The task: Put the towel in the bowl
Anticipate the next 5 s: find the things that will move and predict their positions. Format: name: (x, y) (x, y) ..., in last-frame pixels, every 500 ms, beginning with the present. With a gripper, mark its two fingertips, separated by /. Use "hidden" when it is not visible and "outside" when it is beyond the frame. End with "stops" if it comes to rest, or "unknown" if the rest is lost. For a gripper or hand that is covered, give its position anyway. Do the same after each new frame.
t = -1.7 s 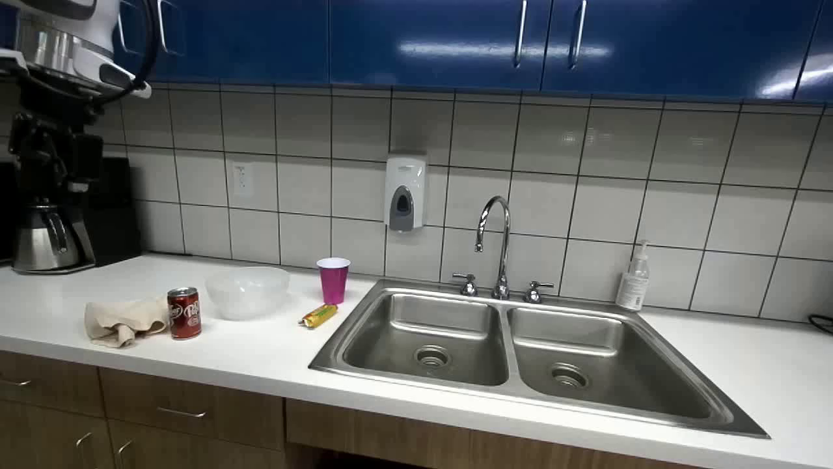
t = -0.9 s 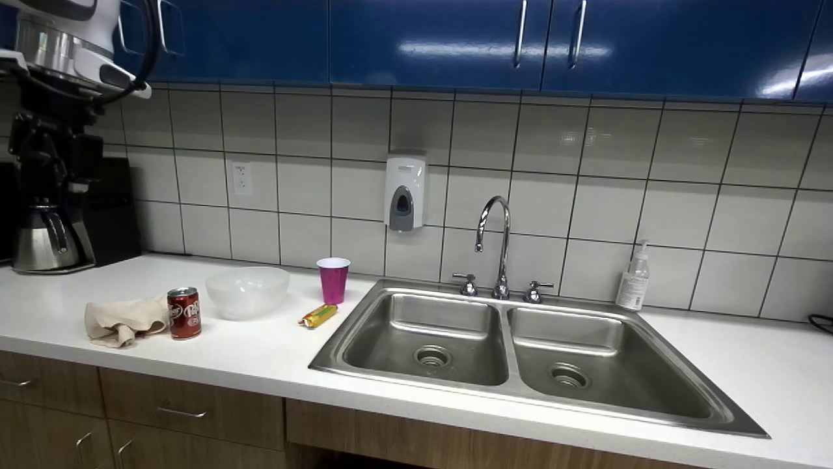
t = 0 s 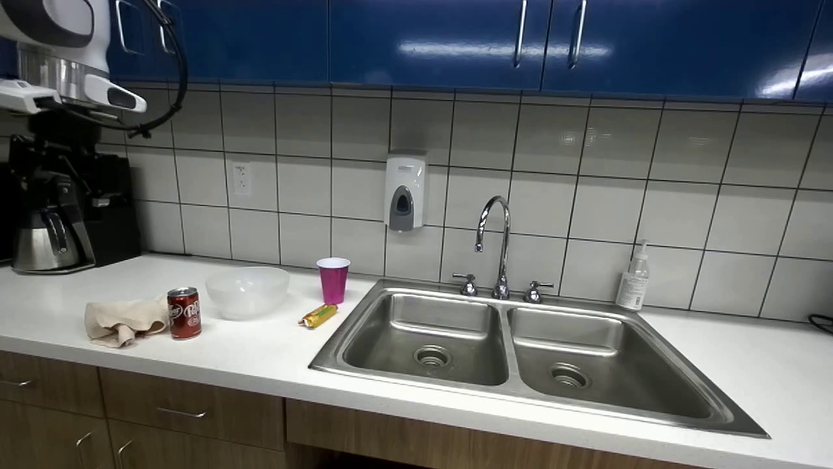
gripper: (95, 220)/(41, 208) (111, 222)/(53, 215) (130, 231)/(76, 227) (145, 243)/(94, 240) (149, 255)/(100, 253) (151, 273)/(103, 272) (155, 287)/(107, 288) (156, 295)/(109, 298) (162, 302)/(115, 306) (161, 308)/(115, 312) (161, 311)/(115, 315)

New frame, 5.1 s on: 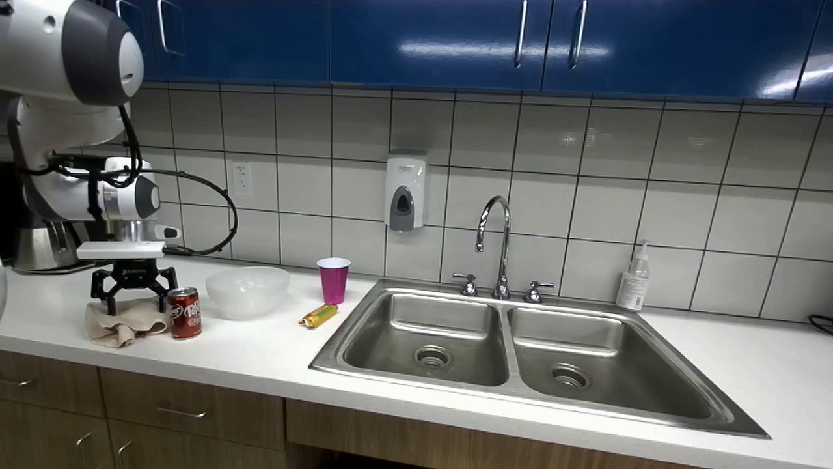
beige towel: (128, 320) (128, 321) (129, 322) (134, 314) (139, 307) (146, 294) (153, 271) (162, 251) (182, 237) (200, 236) (217, 238)
gripper: (161, 312)/(115, 316) (153, 316)/(125, 319) (140, 318)/(138, 318) (141, 317)/(139, 317) (142, 302)/(140, 302) (144, 283)/(142, 283) (145, 259)/(143, 259) (152, 240)/(150, 240) (175, 225)/(173, 225) (192, 223)/(190, 223) (209, 227)/(207, 227)

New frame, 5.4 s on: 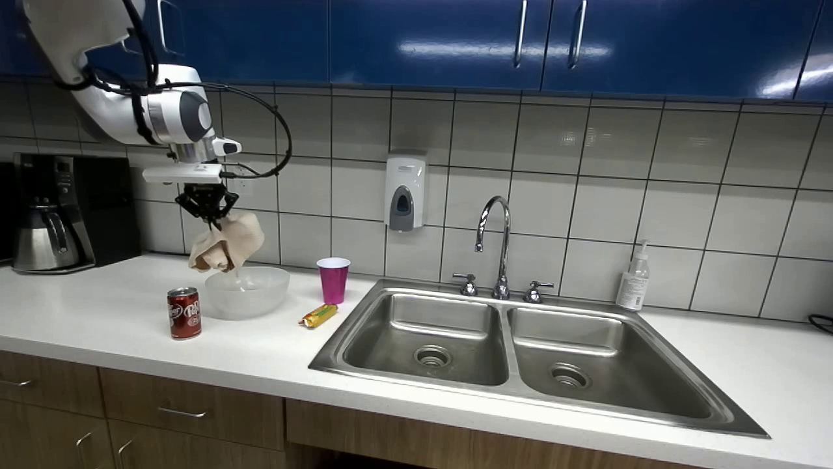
beige towel: (228, 244) (230, 256) (240, 262) (242, 275) (243, 288) stops
gripper: (218, 232)/(216, 232) (220, 243)/(218, 243) (232, 249)/(230, 249) (231, 261)/(229, 261) (236, 265)/(222, 264) (244, 261)/(211, 260) (241, 253)/(206, 251) (234, 244)/(197, 242) (225, 239)/(187, 236) (208, 237)/(169, 232) (193, 231)/(152, 225)

